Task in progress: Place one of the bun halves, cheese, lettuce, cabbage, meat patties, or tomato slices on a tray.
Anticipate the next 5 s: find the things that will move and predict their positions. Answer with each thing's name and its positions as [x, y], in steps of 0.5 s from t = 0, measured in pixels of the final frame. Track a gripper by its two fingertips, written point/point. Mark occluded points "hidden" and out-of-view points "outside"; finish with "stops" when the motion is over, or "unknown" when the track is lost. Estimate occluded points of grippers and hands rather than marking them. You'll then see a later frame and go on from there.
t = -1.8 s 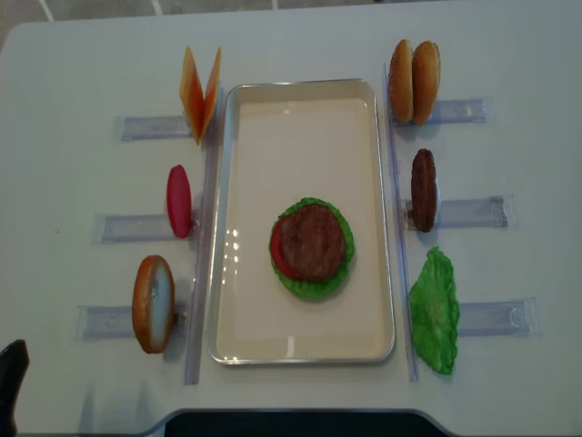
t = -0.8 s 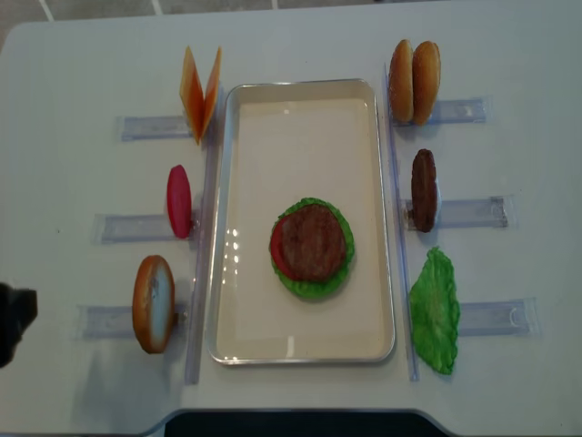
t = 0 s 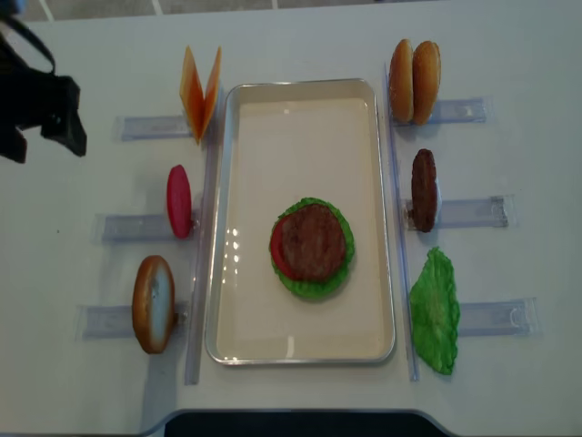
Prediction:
orange cheese slice: [210, 96] [210, 96] [210, 96] [210, 96] [210, 96] [210, 96] [210, 96] [210, 96] [210, 96] [208, 96] [211, 77]
black robot gripper: [23, 163]/[84, 156] [68, 89]/[119, 80] [88, 68]/[135, 59] [118, 70]/[165, 63] [153, 73]/[201, 68] [189, 76]/[237, 73] [189, 73]/[237, 70] [193, 80]/[240, 77] [193, 86]/[236, 87] [197, 90]/[222, 92] [204, 71]/[216, 73]

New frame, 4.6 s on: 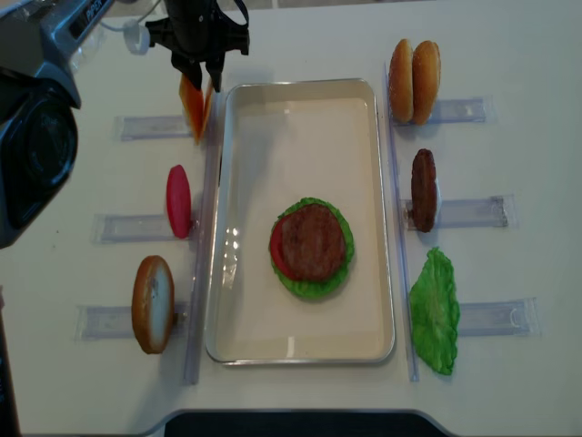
orange cheese slice: [207, 96] [212, 72] [214, 54] [219, 137] [266, 229] [296, 240] [308, 240] [313, 236] [309, 234] [305, 234] [305, 238]
black robot gripper: [199, 90]/[218, 92] [205, 67]/[215, 68] [206, 50]/[212, 50] [208, 138]/[214, 134] [251, 232]/[256, 229] [280, 239]/[284, 237] [293, 239]/[297, 238] [297, 237]/[301, 235] [293, 237]/[302, 231] [288, 239]/[304, 230] [273, 218]/[294, 210]

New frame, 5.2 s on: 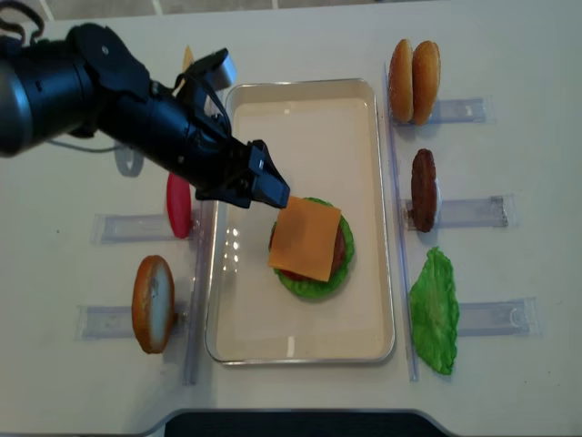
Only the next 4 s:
black robot gripper: [266, 202]/[287, 197] [157, 132]/[205, 147] [82, 121]/[133, 129] [22, 134]/[75, 136] [0, 208]/[55, 204] outside outside outside outside

